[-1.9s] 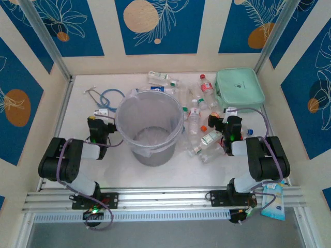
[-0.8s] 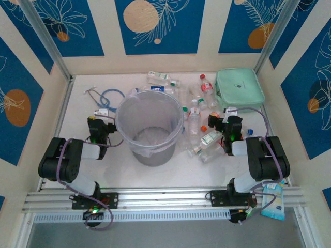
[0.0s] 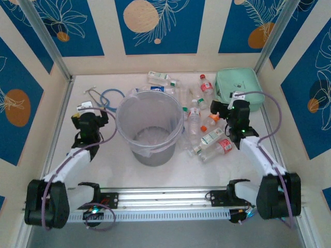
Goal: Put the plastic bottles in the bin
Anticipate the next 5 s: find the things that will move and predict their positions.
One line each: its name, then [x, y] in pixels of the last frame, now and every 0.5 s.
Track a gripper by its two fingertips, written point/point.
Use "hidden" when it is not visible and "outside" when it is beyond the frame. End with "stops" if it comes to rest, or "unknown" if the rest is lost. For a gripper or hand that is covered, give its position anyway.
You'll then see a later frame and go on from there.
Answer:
red-label cola bottle: [216, 150] [216, 150] [215, 150] [214, 150] [215, 151] [220, 136] [212, 100] [153, 105] [151, 120] [149, 129] [149, 129]
robot's left gripper: [79, 115]/[99, 109] [67, 91]/[87, 85] [116, 93]/[130, 95] [123, 103]/[134, 105] [126, 104]/[132, 105] [125, 104]/[130, 105] [126, 103]/[129, 104] [126, 104]/[128, 105] [125, 104]/[127, 105] stops
robot's right gripper: [217, 102]/[236, 105] [223, 129]/[239, 138] [216, 138]/[228, 148] [214, 140]/[226, 149] [213, 144]/[223, 152] [220, 136]/[228, 141] [206, 96]/[213, 99] [148, 106]/[156, 102] [149, 124]/[156, 119] [147, 137]/[153, 134] [146, 138]/[157, 133]

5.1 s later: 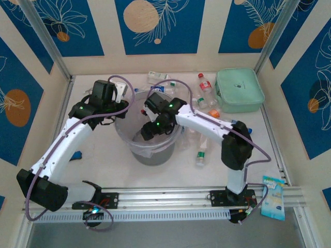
small blue-cap bottle: [236, 126] [236, 126] [236, 126] [236, 126] [236, 126] [238, 126] [240, 112] [209, 91] [157, 99] [148, 114] [149, 123]
robot's right gripper: [147, 137]/[159, 131] [158, 116]/[174, 109] [214, 101]/[234, 107] [239, 114]/[245, 133] [237, 120]/[237, 137] [235, 123]/[235, 134] [242, 116]/[244, 125] [201, 82]/[208, 84] [150, 105]/[158, 101] [147, 123]/[154, 119] [145, 131]/[152, 128]

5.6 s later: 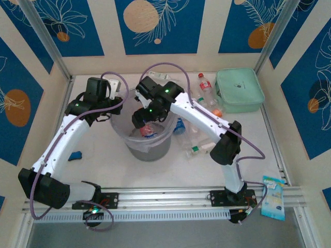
square tea bottle with green neck: [208, 145] [208, 145] [208, 145] [208, 145] [208, 145] [208, 145] [213, 137] [219, 127] [200, 103] [164, 103] [147, 119]
robot's right gripper: [139, 125]/[154, 117] [157, 101]/[176, 93] [217, 103]/[233, 115] [220, 129]/[230, 146] [217, 134]/[225, 150] [217, 135]/[222, 148] [219, 137]/[224, 147] [229, 116]/[235, 126] [207, 81]/[217, 80] [152, 92]/[160, 84] [137, 109]/[145, 104]

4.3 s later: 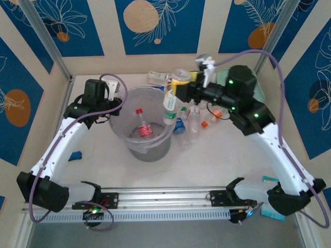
square tea bottle with green neck: [175, 96] [147, 115] [146, 126] [146, 128] [149, 129] [151, 128] [153, 127] [156, 127] stops
robot's right gripper: [172, 84]/[180, 77] [141, 102]/[148, 96] [140, 116]/[148, 113] [138, 118]/[149, 116] [139, 124]/[155, 120] [140, 121]/[153, 119] [135, 126]/[141, 125] [154, 101]/[163, 100] [204, 97]/[221, 103] [219, 102]/[231, 115] [215, 107]/[226, 119]

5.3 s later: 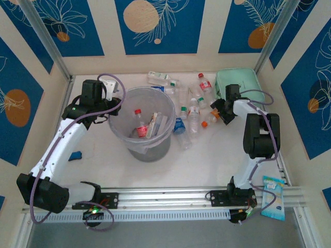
orange-cap bottle: [214, 116] [214, 115] [217, 109] [212, 99] [177, 93] [148, 103] [137, 119] [137, 130] [135, 132] [133, 136] [133, 136]
robot's right gripper: [215, 109]/[224, 119] [216, 110]/[223, 118] [223, 103]/[229, 109] [218, 90]/[223, 95] [176, 86]/[180, 85] [139, 96]/[144, 94] [134, 114]/[140, 113] [133, 125]/[139, 125] [130, 125]/[140, 125] [130, 124]/[142, 123] [136, 116]/[150, 113]

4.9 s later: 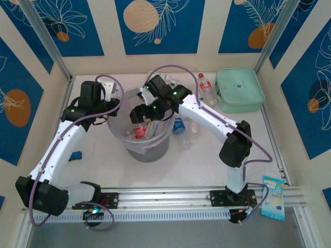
robot's right gripper: [134, 121]/[146, 119] [150, 102]/[164, 99] [178, 84]/[194, 82] [200, 75]/[212, 76] [204, 81]/[213, 83] [201, 83]/[210, 85] [200, 83]/[209, 86] [204, 84]/[208, 86] [199, 83]/[210, 86] [200, 88]/[211, 91] [200, 90]/[211, 93]

